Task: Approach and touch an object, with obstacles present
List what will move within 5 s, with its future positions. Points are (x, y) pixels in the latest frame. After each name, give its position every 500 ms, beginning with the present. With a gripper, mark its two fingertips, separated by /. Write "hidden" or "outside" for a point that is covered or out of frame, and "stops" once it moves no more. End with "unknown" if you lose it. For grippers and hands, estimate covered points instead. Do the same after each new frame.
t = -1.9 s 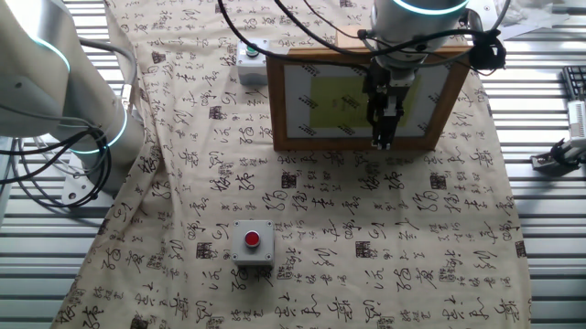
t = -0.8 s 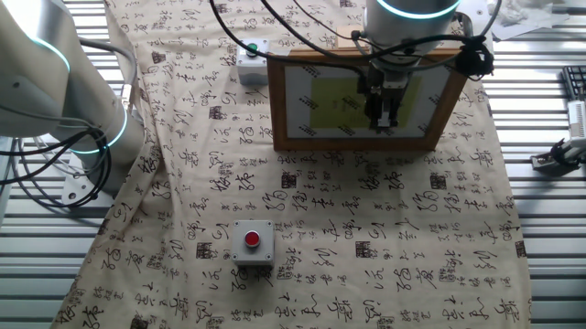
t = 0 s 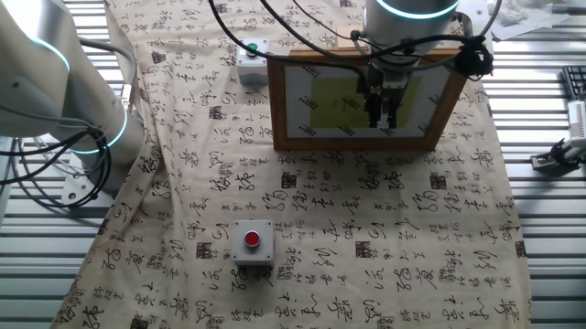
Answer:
gripper: (375, 117)/(375, 122) (375, 117)/(375, 122) (375, 117)/(375, 122) (375, 117)/(375, 122) (375, 121)/(375, 121) (375, 122)/(375, 122) (375, 123)/(375, 123) (375, 128)/(375, 128) (363, 163)/(363, 163) (392, 172)/(392, 172) (419, 175)/(419, 175)

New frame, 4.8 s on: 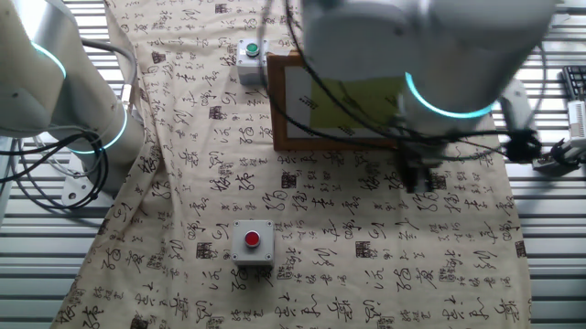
gripper: (406, 175)/(406, 175) (427, 174)/(427, 174) (447, 167)/(447, 167) (447, 167)/(447, 167) (447, 167)/(447, 167) (447, 167)/(447, 167) (448, 166)/(448, 166) (446, 167)/(446, 167) (458, 169)/(458, 169) (483, 167)/(483, 167) (494, 155)/(494, 155)

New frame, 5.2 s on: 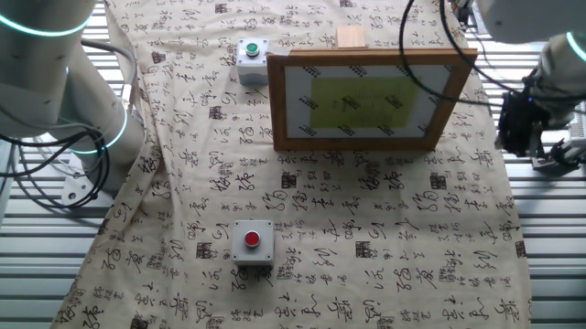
gripper: (499, 144)/(499, 144) (508, 128)/(508, 128) (508, 107)/(508, 107) (501, 90)/(501, 90) (498, 81)/(498, 81) (493, 74)/(493, 74) (492, 72)/(492, 72) (489, 69)/(489, 69) (479, 60)/(479, 60) stops

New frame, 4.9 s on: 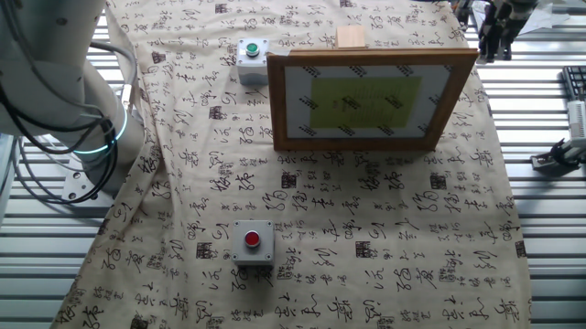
gripper: (480, 59)/(480, 59) (480, 60)/(480, 60) (480, 60)/(480, 60) (479, 60)/(479, 60) (476, 50)/(476, 50) (428, 39)/(428, 39) (382, 27)/(382, 27) (355, 27)/(355, 27) (356, 30)/(356, 30) (356, 45)/(356, 45) (358, 53)/(358, 53)

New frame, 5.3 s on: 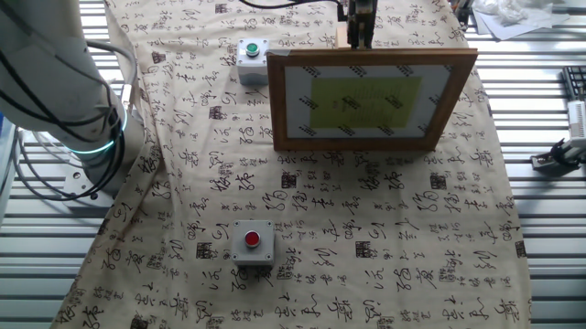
gripper: (357, 55)/(357, 55) (352, 57)/(352, 57) (352, 54)/(352, 54) (353, 55)/(353, 55) (354, 56)/(354, 56) (361, 52)/(361, 52) (376, 40)/(376, 40) (403, 21)/(403, 21) (421, 9)/(421, 9) (415, 31)/(415, 31) (409, 56)/(409, 56)

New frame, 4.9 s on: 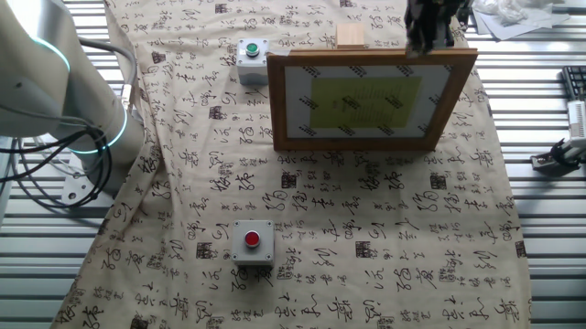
gripper: (411, 53)/(411, 53) (412, 59)/(412, 59) (410, 60)/(410, 60) (410, 59)/(410, 59) (410, 60)/(410, 60) (416, 79)/(416, 79) (417, 135)/(417, 135) (399, 185)/(399, 185) (381, 206)/(381, 206) stops

